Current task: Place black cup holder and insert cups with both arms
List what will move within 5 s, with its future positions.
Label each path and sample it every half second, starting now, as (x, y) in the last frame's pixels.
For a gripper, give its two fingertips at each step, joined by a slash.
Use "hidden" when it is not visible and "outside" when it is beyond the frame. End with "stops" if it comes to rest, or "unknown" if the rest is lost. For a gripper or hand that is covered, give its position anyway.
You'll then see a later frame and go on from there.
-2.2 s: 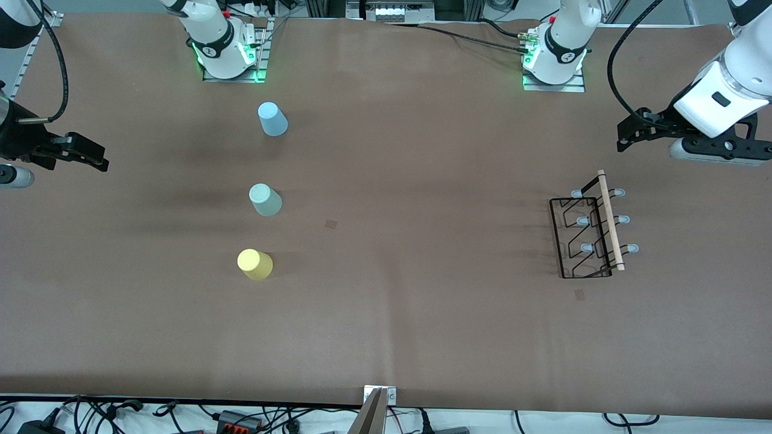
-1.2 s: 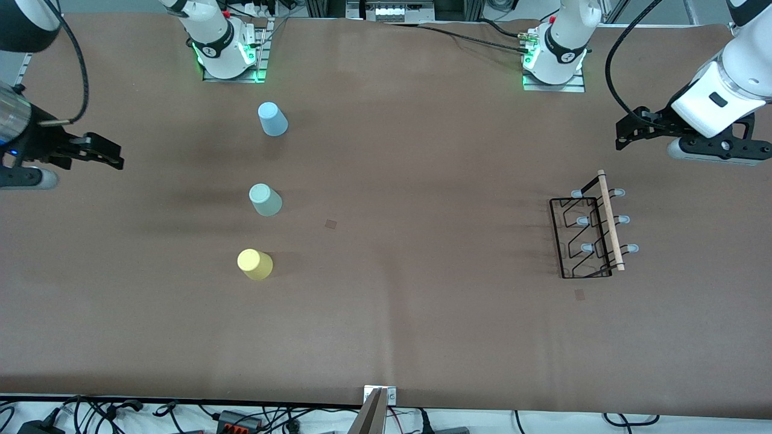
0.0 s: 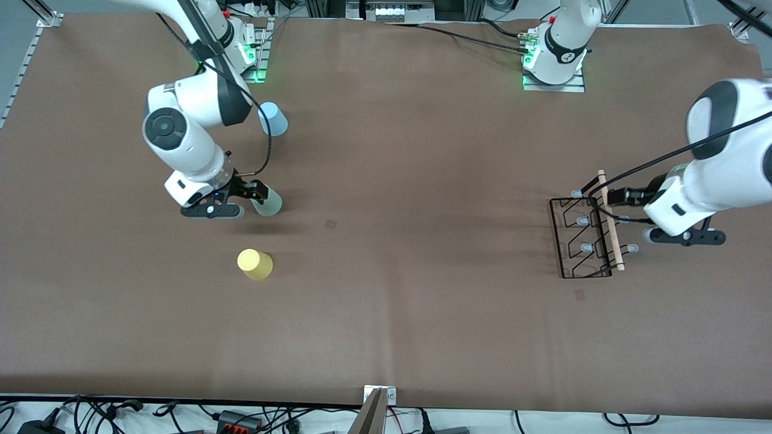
black wire cup holder with wooden handle: (589, 231) (589, 231) (589, 231) (589, 230) (590, 229) (580, 222) (543, 201) (459, 187) (428, 188) (399, 189) (396, 189)
pale green cup: (265, 199) (265, 199) (265, 199) (265, 199) (265, 199) (265, 199) (265, 199) (265, 199) (265, 199) (263, 198) (235, 192)
robot's left gripper: (611, 201)/(652, 202) (591, 229)/(628, 232) (595, 231)/(617, 233) (604, 231)/(615, 232) (606, 230)/(612, 231) (612, 222)/(619, 223) (559, 201)/(566, 202) (468, 185)/(475, 186) (423, 190)/(429, 191) (394, 186)/(400, 186) (384, 185)/(400, 186)
robot's right gripper: (224, 202)/(259, 202) (234, 196)/(267, 196) (238, 195)/(270, 195) (242, 196)/(274, 196) (250, 196)/(281, 195) (248, 197)/(279, 197) (246, 197)/(277, 197) (247, 197)/(278, 197) (249, 196)/(278, 196) (252, 197)/(274, 197) (212, 188)/(237, 187)

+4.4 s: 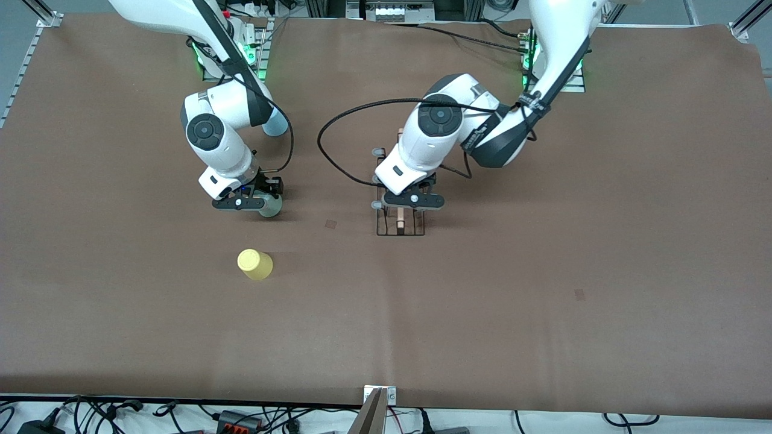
pale green cup: (265, 199) (238, 192) (210, 186) (260, 159) (338, 136) (355, 139) (360, 148) (366, 156) (368, 158) stops
robot's left gripper: (396, 186)/(402, 187) (385, 183)/(398, 184) (417, 209)/(455, 208) (512, 213)/(556, 216) (580, 194)/(627, 202) (612, 172)/(658, 185) (617, 172)/(661, 182) (623, 159)/(671, 169) (618, 162)/(664, 168) stops
robot's right gripper: (253, 197)/(275, 197) (219, 190)/(243, 189) (182, 175)/(210, 175) (237, 151)/(264, 155) (334, 117)/(357, 126) (350, 125)/(372, 134) (354, 129)/(375, 137) (356, 134)/(381, 143) (292, 165)/(326, 172) (224, 222)/(259, 220) (227, 251)/(260, 246)

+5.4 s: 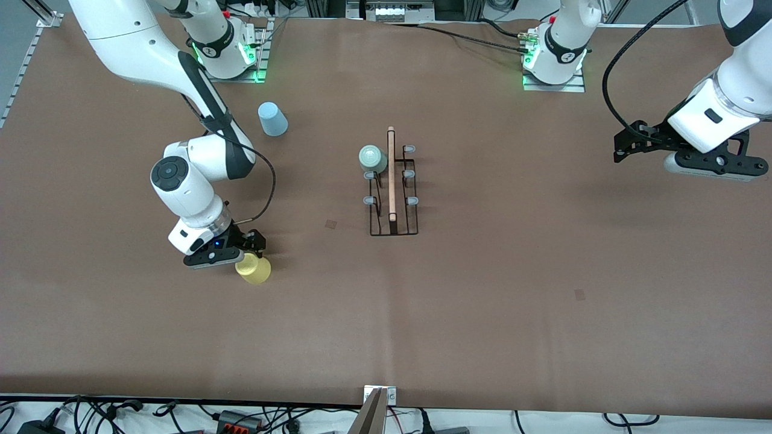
yellow cup: (253, 268) (253, 268) (254, 268) (264, 262) (326, 224) (355, 205) (364, 200) (369, 208) stops
robot's right gripper: (226, 262)/(258, 256) (232, 269)/(265, 263) (236, 271)/(263, 266) (244, 263)/(269, 259) (319, 214)/(345, 215) (341, 200)/(366, 203) (352, 195)/(377, 197) (347, 197)/(379, 199) (263, 193)/(302, 206) (87, 149)/(133, 162) outside/(46, 138)

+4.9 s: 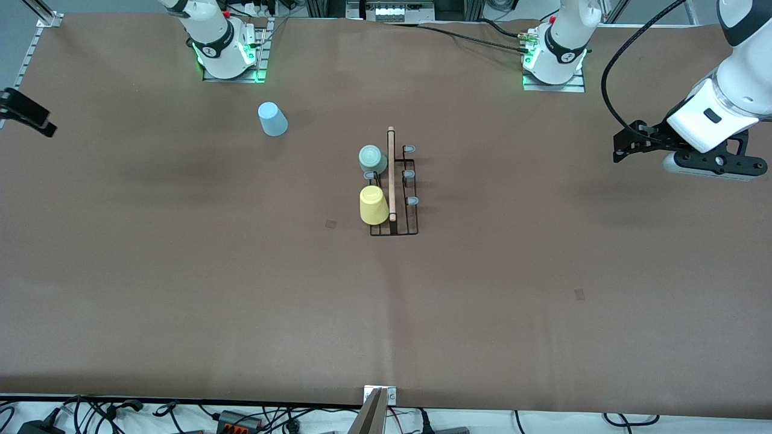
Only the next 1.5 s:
robot's right gripper: (1, 123)/(52, 133) (4, 149)/(52, 157) (19, 161)/(67, 166) (25, 162)/(73, 167)

